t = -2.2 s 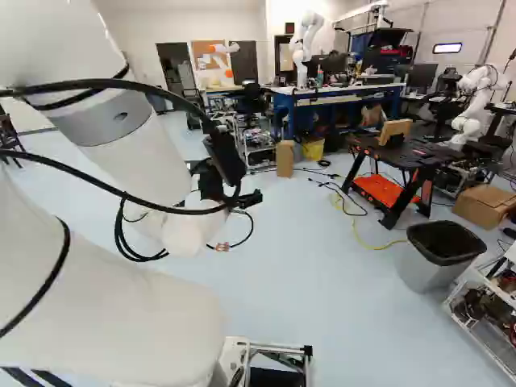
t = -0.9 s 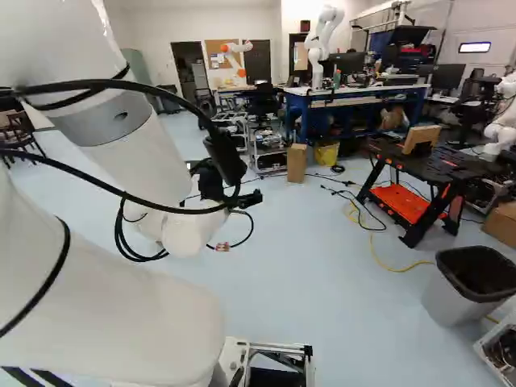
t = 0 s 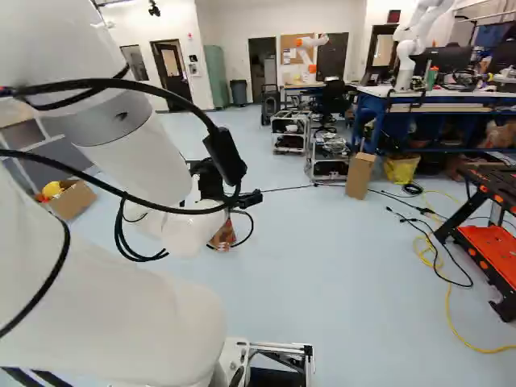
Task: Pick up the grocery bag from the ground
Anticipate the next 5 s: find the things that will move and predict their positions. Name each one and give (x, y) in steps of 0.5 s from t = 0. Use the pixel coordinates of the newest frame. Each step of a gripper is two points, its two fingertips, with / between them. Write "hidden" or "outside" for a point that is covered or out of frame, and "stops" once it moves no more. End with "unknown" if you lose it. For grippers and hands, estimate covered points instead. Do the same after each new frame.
brown paper grocery bag: (219, 231) (243, 231) (263, 237) (271, 248) (271, 262) (270, 276) (270, 281) stops
black two-finger gripper: (210, 189)/(258, 191) (210, 189)/(258, 191) (210, 189)/(258, 191) (210, 189)/(258, 191) (210, 189)/(258, 191) (211, 188)/(259, 190) (217, 188)/(261, 191) (223, 193)/(264, 195) (228, 198)/(267, 200) (234, 203)/(270, 205) (238, 209)/(272, 212)

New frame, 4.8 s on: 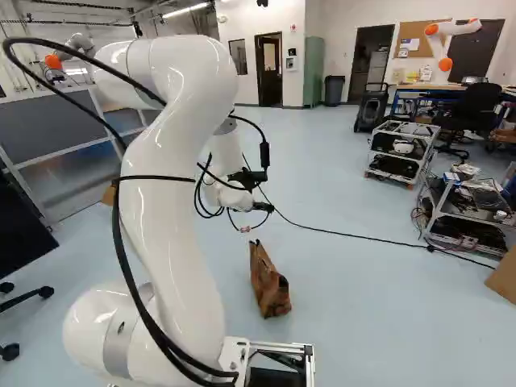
black two-finger gripper: (237, 206)/(272, 208) (240, 214)/(273, 217) (242, 224)/(274, 226) (243, 235)/(273, 236) (244, 243)/(274, 241) (246, 252)/(273, 243) (247, 261)/(272, 246) (249, 269)/(271, 253) (250, 273)/(271, 258) (253, 277)/(270, 265) (258, 273)/(264, 269)

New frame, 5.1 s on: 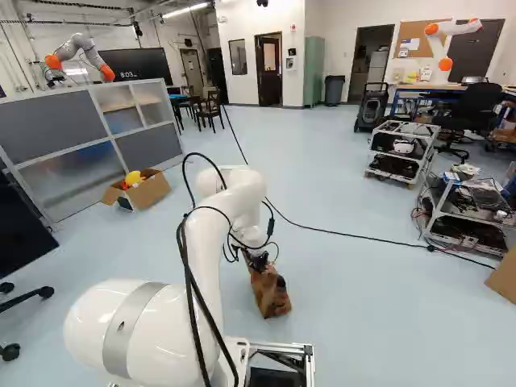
brown paper grocery bag: (268, 285) (268, 289) (265, 293) (263, 297) (260, 298) (259, 297) (257, 299) (254, 302) (252, 302) (252, 293) (250, 274)
black two-finger gripper: (259, 273)/(263, 270) (258, 273)/(262, 271) (255, 275)/(260, 273) (253, 277)/(257, 274) (250, 276)/(255, 274) (247, 276)/(252, 274) (245, 276)/(250, 274) (242, 278)/(247, 276) (241, 278)/(246, 276) (241, 269)/(246, 267) (240, 252)/(245, 250)

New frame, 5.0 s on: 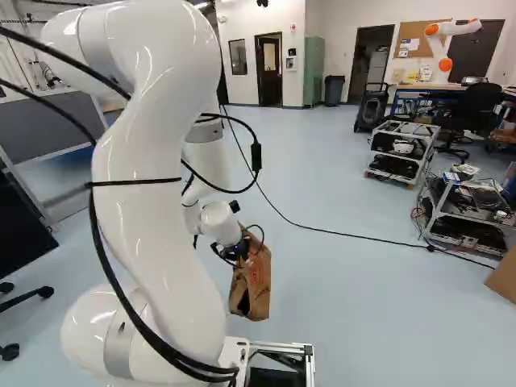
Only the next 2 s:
brown paper grocery bag: (250, 274) (250, 251) (248, 232) (247, 219) (247, 213)
black two-finger gripper: (240, 252)/(245, 250) (241, 230)/(246, 229) (239, 211)/(244, 211) (237, 200)/(242, 200) (236, 194)/(241, 194)

